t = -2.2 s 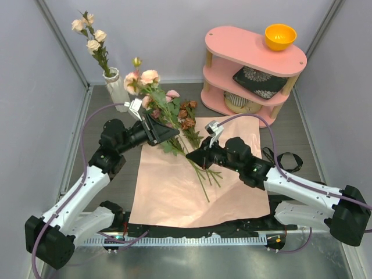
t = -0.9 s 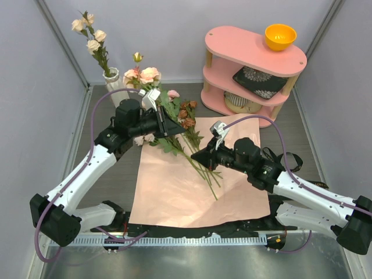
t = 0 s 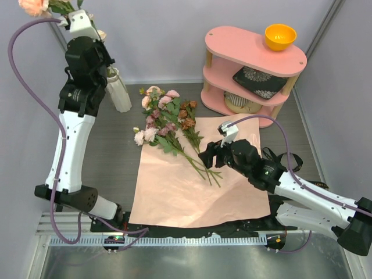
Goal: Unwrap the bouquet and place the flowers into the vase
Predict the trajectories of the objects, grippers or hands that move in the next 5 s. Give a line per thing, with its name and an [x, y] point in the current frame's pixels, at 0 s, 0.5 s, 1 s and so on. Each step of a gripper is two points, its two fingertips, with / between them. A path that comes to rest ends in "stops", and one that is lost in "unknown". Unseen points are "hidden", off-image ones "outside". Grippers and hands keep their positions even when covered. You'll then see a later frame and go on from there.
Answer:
peach rose stem with bud: [76, 32] [61, 15] [64, 16] [67, 23] [68, 39] [67, 44] stops
pale pink rose stem: [173, 149] [173, 149] [173, 149] [173, 149] [173, 149] [173, 149] [173, 149] [171, 146] [167, 140] [170, 132] [175, 124]
robot's left gripper: [101, 46]/[102, 46] [77, 21]/[78, 21] [81, 24]/[82, 23] [86, 32]/[87, 32] [86, 53]/[108, 43] [112, 99]/[132, 91] [142, 146]/[155, 140] [144, 146]/[156, 141] [143, 147]/[155, 142] [156, 143]/[166, 140] [185, 135]/[190, 136]
robot's right gripper: [199, 155]/[212, 149] [202, 152]/[215, 146] [202, 151]/[215, 145] [201, 152]/[215, 146] [199, 154]/[213, 149] [190, 156]/[203, 151] [193, 160]/[197, 157] [194, 161]/[196, 160] [192, 160]/[192, 160] [198, 136]/[198, 136] [193, 152]/[193, 152]

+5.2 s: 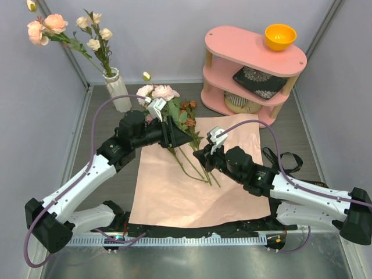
pale pink rose stem: [177, 121] [177, 119] [171, 113] [135, 79] [84, 29] [77, 18] [76, 20] [84, 46] [90, 61] stops
robot's left gripper: [186, 137]/[192, 138] [188, 139]/[195, 140] [189, 136]/[190, 136] [143, 94]/[143, 94] [98, 41]/[98, 41] [82, 23]/[83, 23] [91, 34]/[92, 33] [92, 64]/[114, 54] [122, 115]/[139, 108] [133, 149]/[148, 143] [136, 149]/[150, 142]
robot's right gripper: [194, 153]/[195, 152] [197, 152]/[197, 152] [196, 154]/[196, 153] [198, 155]/[209, 148] [204, 154]/[216, 148] [205, 150]/[218, 144] [205, 151]/[217, 144] [204, 151]/[216, 145] [189, 159]/[203, 151] [190, 159]/[197, 155] [195, 153]/[200, 151]

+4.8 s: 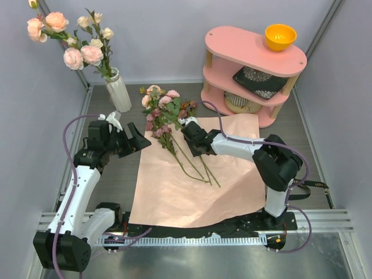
bright pink rose stem: [183, 131] [183, 131] [184, 132] [185, 132] [184, 132] [183, 130] [149, 98] [108, 49] hidden hidden hidden
robot's left gripper: [136, 148]/[150, 142] [137, 150]/[150, 143] [147, 144]/[158, 137] [176, 139]/[185, 132] [180, 137]/[186, 128] [182, 129]/[184, 127] [162, 110]/[163, 110] [117, 55]/[118, 55] [85, 9]/[86, 8] [95, 10]/[96, 10] [94, 8]/[95, 8]
robot's right gripper: [195, 151]/[200, 149] [196, 153]/[196, 153] [199, 135]/[199, 135] [197, 145]/[197, 145] [196, 147]/[196, 147] [197, 149]/[197, 149] [199, 152]/[203, 149] [199, 152]/[203, 150] [202, 152]/[207, 150] stops

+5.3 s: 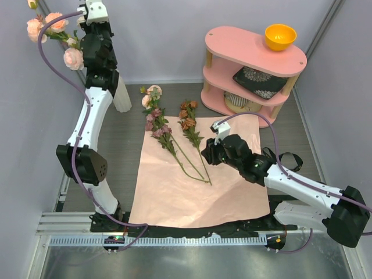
brown rose stem: [194, 136] [194, 136] [194, 136] [194, 133] [195, 127] [196, 121] [193, 121] [189, 123] [163, 102] [130, 72] [84, 34]
robot's left gripper: [92, 10]/[93, 9] [89, 46]/[112, 39] [111, 91]/[129, 83] [133, 130]/[148, 124] [142, 139]/[155, 132] [152, 136]/[162, 129] [184, 141]/[190, 139] [189, 134]/[193, 133] [182, 130]/[182, 130] [144, 111]/[144, 111] [98, 51]/[99, 51]
robot's right gripper: [202, 153]/[206, 150] [199, 155]/[204, 153] [195, 153]/[199, 151] [197, 150]/[201, 148] [197, 149]/[198, 148] [202, 143]/[202, 143] [195, 144]/[195, 144] [193, 146]/[193, 145] [195, 148]/[201, 144] [200, 149]/[207, 145] [202, 149]/[210, 146]

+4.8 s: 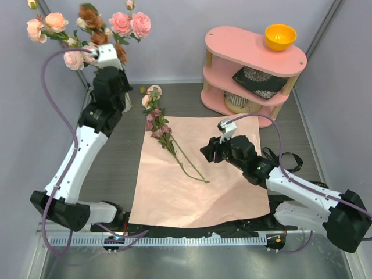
brown rose stem: [107, 51] [89, 32] [98, 34] [102, 47] [105, 60] [106, 63] stops
leafy light peach rose stem: [166, 127] [166, 127] [166, 127] [166, 127] [166, 127] [166, 127] [167, 126] [168, 126] [168, 126] [176, 123] [183, 120]
mauve rose stem: [169, 146] [169, 146] [169, 146] [169, 146] [169, 146] [169, 146] [170, 145] [170, 145] [170, 145] [174, 146] [177, 148]
robot's left gripper: [119, 74]/[120, 74] [91, 31]/[92, 31] [97, 33]/[98, 33] [93, 77]/[115, 68] [111, 111]/[132, 103] [124, 133]/[142, 126] [132, 139]/[148, 132] [134, 139]/[149, 131] [134, 139]/[149, 132] [144, 141]/[156, 133] [177, 143]/[184, 131]
robot's right gripper: [201, 150]/[208, 146] [204, 149]/[212, 145] [204, 149]/[212, 146] [202, 153]/[210, 149] [190, 154]/[198, 151] [179, 151]/[183, 149] [181, 152]/[183, 151] [181, 148]/[185, 145] [182, 150]/[184, 149] [187, 142]/[188, 142] [195, 139]/[195, 139]

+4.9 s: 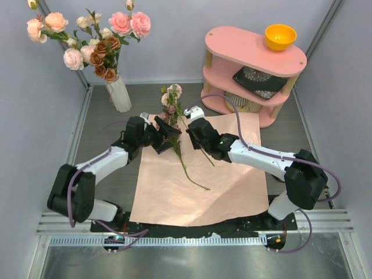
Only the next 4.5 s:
leafy light peach rose stem: [183, 120] [187, 123] [188, 120] [176, 94] [173, 97] [171, 94] [173, 91] [166, 100] [142, 86] [96, 48]
robot's left gripper: [173, 144]/[180, 132] [188, 135]/[193, 126] [188, 119]/[189, 118] [178, 100]/[179, 100] [174, 111]/[174, 111] [166, 113]/[175, 114] [168, 114]/[177, 117] [169, 115]/[174, 118] [153, 103]/[153, 104] [119, 53]/[119, 53]
robot's right gripper: [194, 138]/[194, 137] [197, 141]/[197, 141] [197, 142]/[200, 141] [192, 143]/[205, 137] [167, 149]/[176, 140] [170, 149]/[170, 149] [180, 150]/[180, 149] [179, 155]/[179, 155] [181, 153]/[195, 140] [193, 144]/[209, 133]

